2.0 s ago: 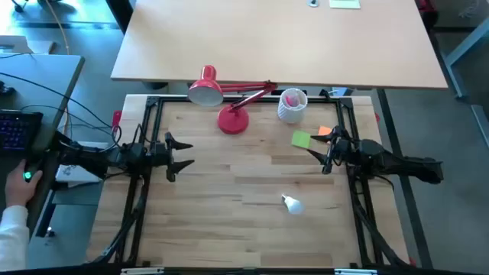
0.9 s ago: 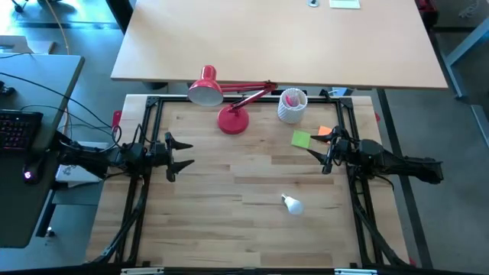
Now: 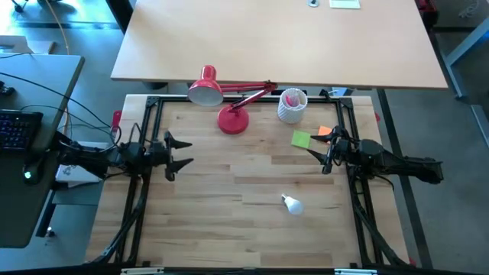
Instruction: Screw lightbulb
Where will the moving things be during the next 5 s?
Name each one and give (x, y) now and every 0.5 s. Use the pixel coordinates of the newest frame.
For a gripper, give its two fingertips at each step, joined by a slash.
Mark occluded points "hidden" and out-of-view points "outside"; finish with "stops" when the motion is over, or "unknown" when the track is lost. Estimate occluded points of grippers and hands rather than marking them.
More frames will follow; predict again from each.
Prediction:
robot's left gripper: (192, 145)/(193, 158) (187, 130)/(192, 139) (196, 118)/(202, 129) (218, 132)/(221, 144) (224, 118)/(229, 127) (234, 106)/(239, 113) (237, 99)/(239, 103) (229, 84)/(234, 90) (231, 86)/(234, 90) (235, 90)/(235, 90) (235, 89)/(235, 89)

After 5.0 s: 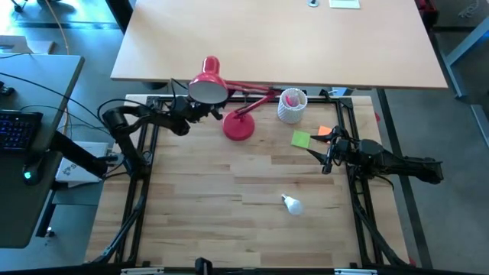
red desk lamp: (231, 98) (233, 99) (234, 99) (235, 99) (235, 98) (235, 98) (235, 98) (238, 97) (239, 102) stops
robot's left gripper: (235, 89)/(235, 89) (236, 90)/(236, 90) (232, 85)/(234, 91) (236, 85)/(238, 92) (236, 81)/(238, 89) (238, 75)/(240, 85) (242, 77)/(244, 85) (244, 81)/(245, 81) (246, 94)/(246, 94) (246, 95)/(246, 96) (242, 94)/(242, 94)

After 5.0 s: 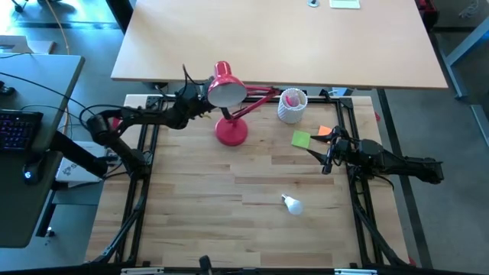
red desk lamp: (238, 102) (241, 103) (247, 105) (244, 106) (247, 100) (247, 101) (247, 101) (246, 101) (245, 101) (231, 111) (235, 129)
robot's left gripper: (242, 94)/(242, 94) (242, 96)/(242, 97) (239, 101)/(242, 107) (231, 108)/(234, 115) (223, 101)/(227, 108) (234, 92)/(238, 99) (233, 87)/(237, 94) (236, 92)/(237, 93) (236, 92)/(236, 92) (224, 101)/(224, 101) (230, 122)/(230, 123)

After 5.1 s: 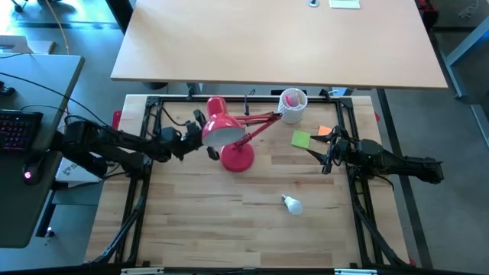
robot's left gripper: (230, 123)/(230, 124) (232, 128)/(233, 130) (233, 125)/(237, 134) (233, 117)/(238, 126) (233, 117)/(237, 123) (237, 122)/(237, 123) (239, 131)/(239, 131) (229, 136)/(231, 138) (220, 138)/(224, 144) (225, 162)/(227, 168) (228, 164)/(230, 170)

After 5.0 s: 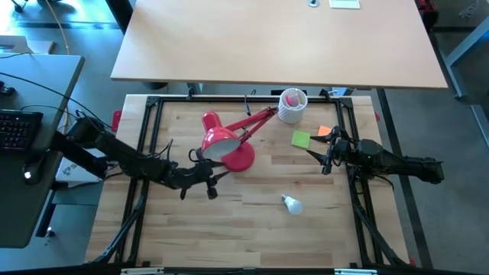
robot's left gripper: (228, 164)/(230, 170) (228, 161)/(230, 167) (228, 160)/(231, 166) (228, 161)/(230, 167) (227, 161)/(230, 166) (228, 160)/(230, 165) (227, 166)/(229, 172) (240, 184)/(243, 189) (255, 183)/(258, 189) (259, 188)/(260, 194) (262, 186)/(263, 192)
robot's right gripper: (307, 151)/(310, 139) (307, 150)/(310, 138) (343, 137)/(338, 125) (338, 161)/(329, 148) (332, 174)/(320, 161) (320, 191)/(308, 180) (304, 219)/(301, 205) (306, 234)/(306, 220) (297, 223)/(298, 207) (306, 233)/(307, 216) (300, 215)/(305, 200)

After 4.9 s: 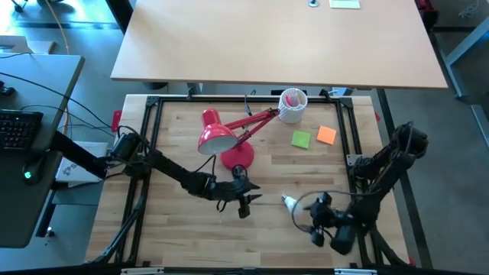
white light bulb: (293, 205) (293, 205) (293, 204) (292, 202) (293, 196) (292, 196) (292, 196) (289, 197) (286, 199) (277, 205) (269, 194)
robot's left gripper: (261, 187)/(262, 193) (263, 183)/(265, 189) (267, 181)/(269, 187) (279, 180)/(280, 186) (280, 185)/(281, 191) (276, 183)/(278, 188) (276, 180)/(278, 186) (275, 176)/(277, 181) (256, 192)/(258, 197) (243, 211)/(246, 216) (236, 192)/(237, 194)
robot's right gripper: (299, 223)/(303, 208) (301, 214)/(304, 199) (299, 211)/(306, 197) (294, 212)/(301, 199) (295, 208)/(301, 196) (294, 207)/(300, 195) (290, 202)/(297, 190) (285, 204)/(291, 192) (285, 207)/(289, 194) (275, 213)/(280, 198) (269, 197)/(271, 184)

